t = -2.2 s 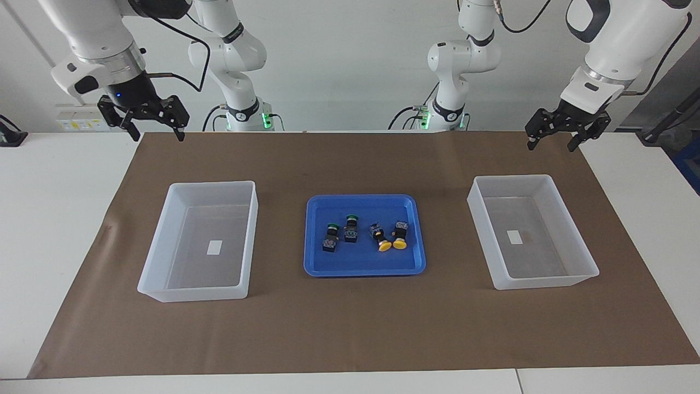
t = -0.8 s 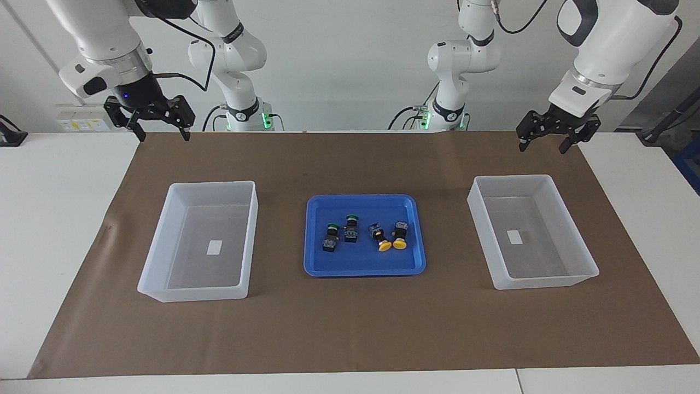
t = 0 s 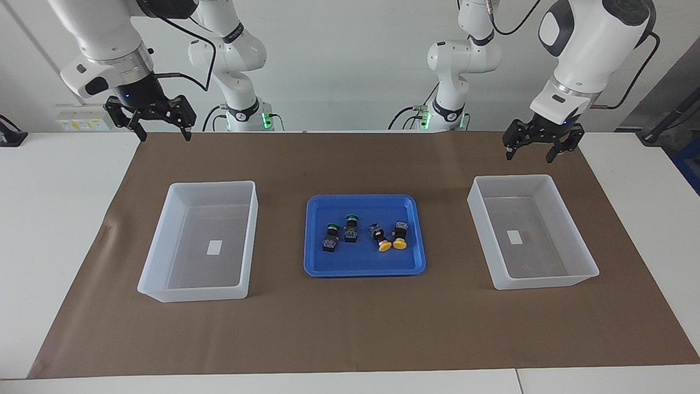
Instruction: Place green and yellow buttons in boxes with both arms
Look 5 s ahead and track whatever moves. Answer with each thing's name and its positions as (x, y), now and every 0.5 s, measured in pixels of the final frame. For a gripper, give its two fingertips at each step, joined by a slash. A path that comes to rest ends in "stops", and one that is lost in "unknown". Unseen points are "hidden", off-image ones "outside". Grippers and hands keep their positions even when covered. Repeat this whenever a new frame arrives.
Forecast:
yellow push button: (400, 234) (400, 234) (400, 234) (400, 234) (400, 234) (400, 234) (399, 235) (414, 232) (460, 230) (533, 241) (551, 254)
robot's left gripper: (512, 157)/(549, 159) (494, 164)/(531, 167) (454, 180)/(488, 182) (405, 197)/(437, 200) (395, 219)/(424, 223) (388, 225)/(414, 229) (387, 230)/(409, 233) (396, 229)/(409, 231) (454, 222)/(468, 222) (529, 233)/(544, 232) (542, 250)/(556, 249)
robot's right gripper: (146, 139)/(187, 138) (146, 139)/(187, 138) (146, 139)/(187, 139) (146, 139)/(188, 139) (146, 139)/(188, 139) (146, 139)/(188, 139) (146, 139)/(188, 139) (146, 139)/(188, 139) (182, 150)/(223, 150) (254, 198)/(291, 201) (301, 232)/(335, 234)

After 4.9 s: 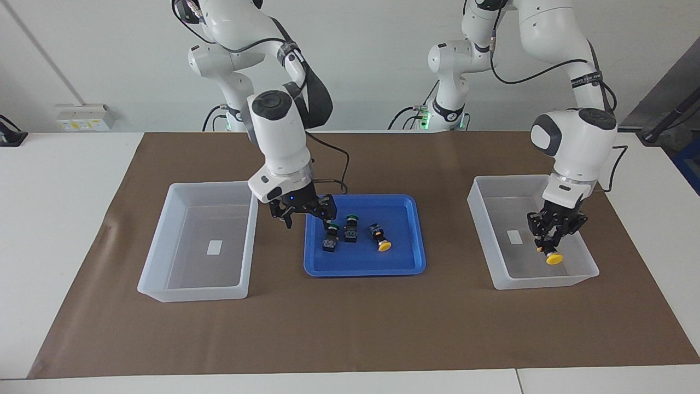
yellow push button: (550, 251) (552, 265) (540, 265) stops
yellow push button: (381, 238) (381, 238) (381, 238) (381, 238) (381, 238) (381, 238) (381, 238) (381, 238) (381, 238) (401, 234) (475, 227)
green push button: (330, 238) (330, 238) (330, 238) (330, 238) (330, 238) (313, 233) (252, 226) (193, 236) (185, 248) (190, 250) (198, 254)
robot's left gripper: (541, 245)/(555, 244) (543, 261)/(557, 260) (539, 263)/(561, 262) (528, 252)/(556, 252) (480, 230)/(506, 231) (421, 230)/(444, 228) (383, 233)/(404, 229) (371, 236)/(390, 231) (371, 237)/(382, 234) (409, 224)/(419, 222) (491, 227)/(502, 225)
robot's right gripper: (290, 226)/(324, 228) (324, 240)/(355, 243) (316, 243)/(347, 246) (316, 242)/(346, 245) (322, 244)/(339, 246) (317, 243)/(331, 245) (239, 228)/(255, 229) (177, 244)/(193, 243) (183, 257)/(197, 256) (191, 262)/(205, 261) (186, 254)/(219, 252)

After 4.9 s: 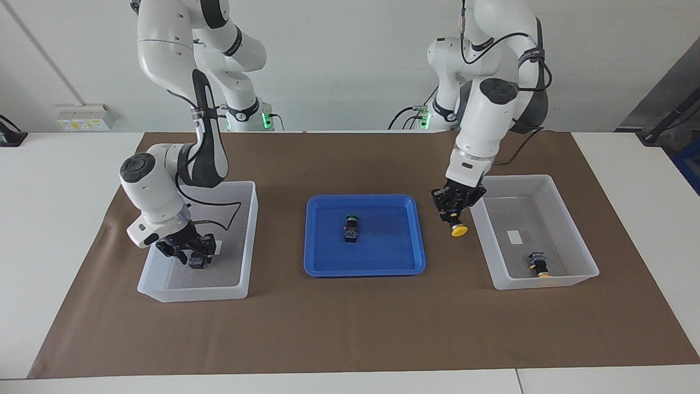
yellow push button: (455, 223) (532, 237) (533, 254) (529, 261) (525, 266) stops
green push button: (351, 229) (351, 229) (351, 229) (351, 229) (351, 229) (351, 229) (348, 229) (264, 225) (222, 227) (215, 229) (221, 229)
robot's left gripper: (472, 222)/(483, 220) (521, 234)/(532, 233) (523, 252)/(534, 251) (522, 262)/(533, 262) (516, 258)/(548, 255) (511, 204)/(544, 203) (507, 166)/(544, 168) (526, 162)/(567, 163) (520, 163)/(559, 164) (521, 147)/(559, 147) (528, 147)/(566, 147)
robot's right gripper: (183, 260)/(213, 258) (222, 230)/(257, 228) (302, 216)/(335, 216) (334, 224)/(364, 225) (334, 229)/(364, 230) (345, 234)/(358, 235) (319, 231)/(333, 231) (223, 227)/(239, 226) (206, 233)/(220, 232) (206, 235)/(220, 233) (215, 234)/(228, 232)

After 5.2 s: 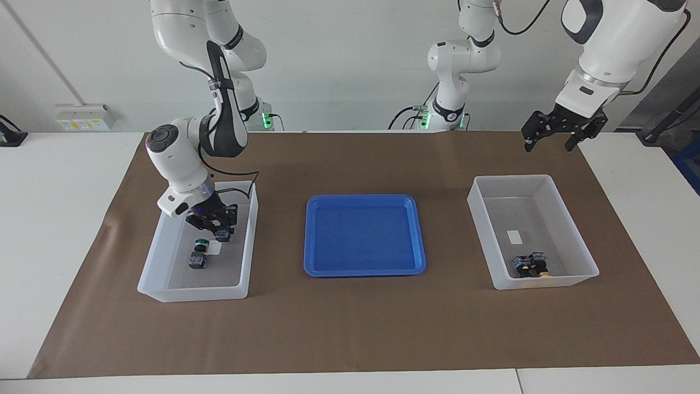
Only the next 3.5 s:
robot's right gripper: (218, 234)/(231, 232) (210, 235)/(233, 231) (199, 229)/(230, 225) (177, 197)/(212, 198) (155, 153)/(192, 157) (142, 136)/(182, 139) stops

